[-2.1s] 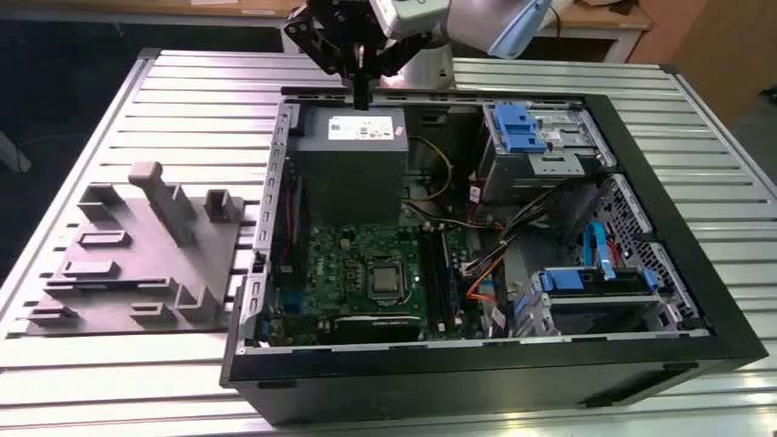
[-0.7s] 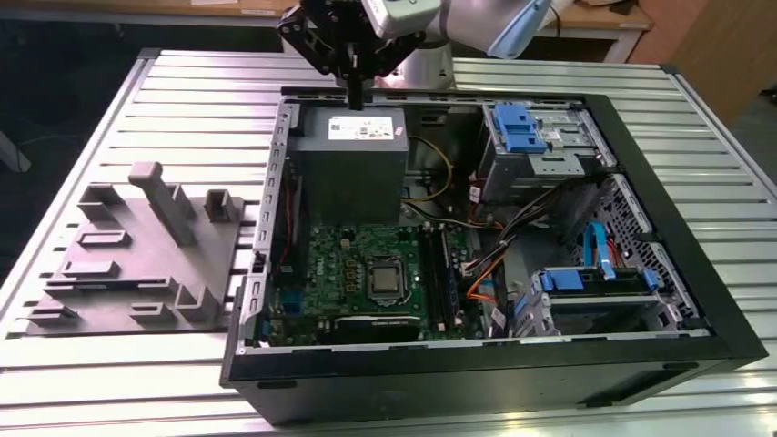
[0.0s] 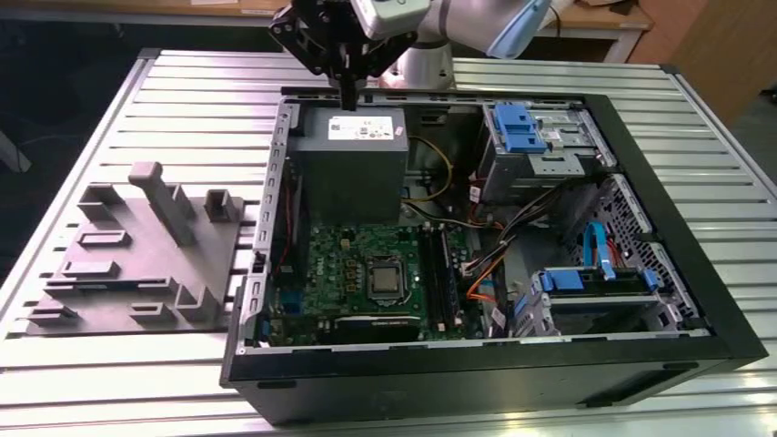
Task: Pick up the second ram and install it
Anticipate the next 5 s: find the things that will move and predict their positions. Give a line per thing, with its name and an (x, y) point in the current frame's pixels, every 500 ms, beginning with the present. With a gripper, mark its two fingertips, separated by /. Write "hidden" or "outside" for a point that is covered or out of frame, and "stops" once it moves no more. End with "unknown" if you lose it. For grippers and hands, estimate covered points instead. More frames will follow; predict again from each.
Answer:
gripper: (352, 116)/(352, 116) (344, 116)/(344, 116) (336, 116)/(336, 116) (329, 117)/(329, 117) (323, 117)/(323, 117) (316, 117)/(316, 117) (307, 117)/(307, 117) (298, 118)/(297, 118) (286, 118)/(286, 118) (274, 119)/(274, 119) (260, 119)/(260, 119)

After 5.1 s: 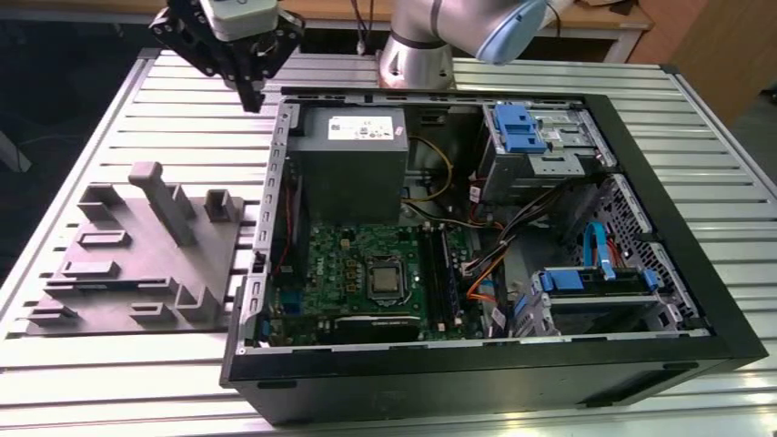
gripper: (258, 119)/(258, 119) (247, 120)/(247, 120) (237, 122)/(236, 122) (229, 125)/(229, 125) (221, 128)/(221, 128) (214, 133)/(214, 133) (209, 141)/(209, 141) (203, 149)/(203, 149) (197, 158)/(197, 158) (191, 166)/(190, 166) (183, 173)/(183, 173)

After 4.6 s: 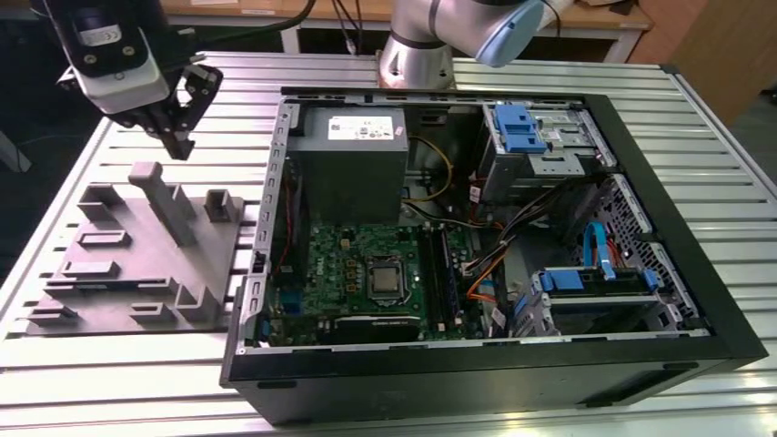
gripper: (189, 168)/(189, 168) (181, 174)/(181, 174) (172, 179)/(171, 179) (162, 183)/(162, 183) (152, 187)/(151, 187) (140, 191)/(139, 191) (127, 195)/(127, 195) (115, 200)/(115, 200) (108, 207)/(107, 207) (104, 214)/(104, 214) (100, 221)/(100, 221)

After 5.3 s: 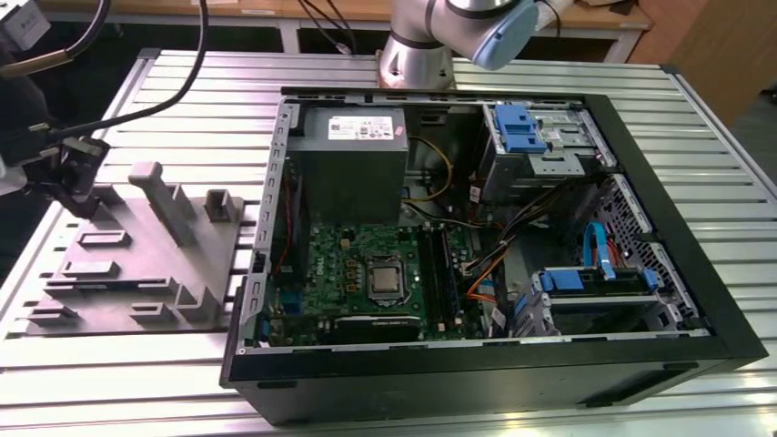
gripper: (98, 225)/(98, 225) (94, 233)/(94, 233) (92, 239)/(92, 239) (91, 244)/(91, 244) stops

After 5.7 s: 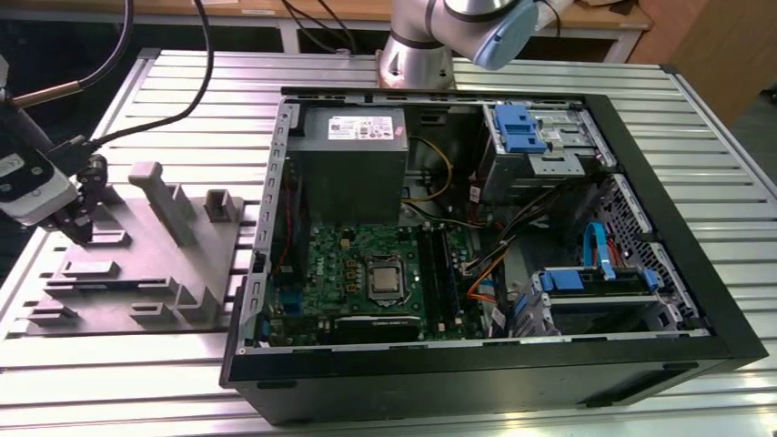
gripper: (94, 249)/(94, 249) (96, 251)/(96, 251) (97, 253)/(97, 253) (98, 255)/(98, 255) (99, 257)/(99, 257) (100, 259)/(100, 259) (101, 260)/(101, 261) (102, 262)/(102, 262) stops

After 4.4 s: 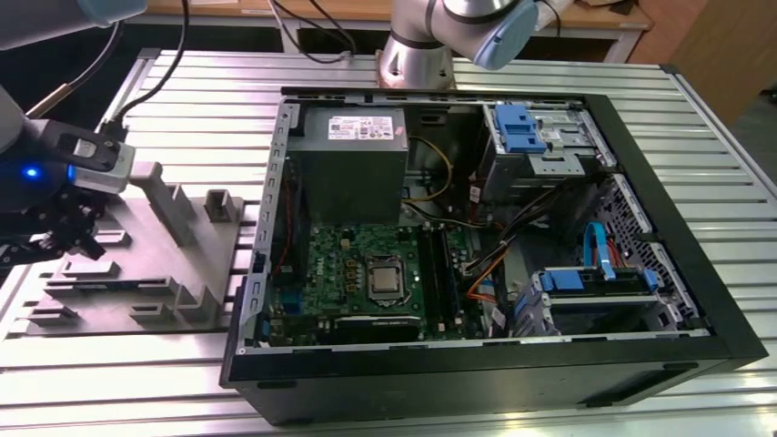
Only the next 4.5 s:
gripper: (103, 265)/(103, 265) (104, 267)/(104, 267) (104, 269)/(104, 269) (105, 270)/(105, 271) (106, 272)/(106, 272) (106, 274)/(106, 274) (104, 279)/(104, 279) (103, 285)/(103, 285) stops

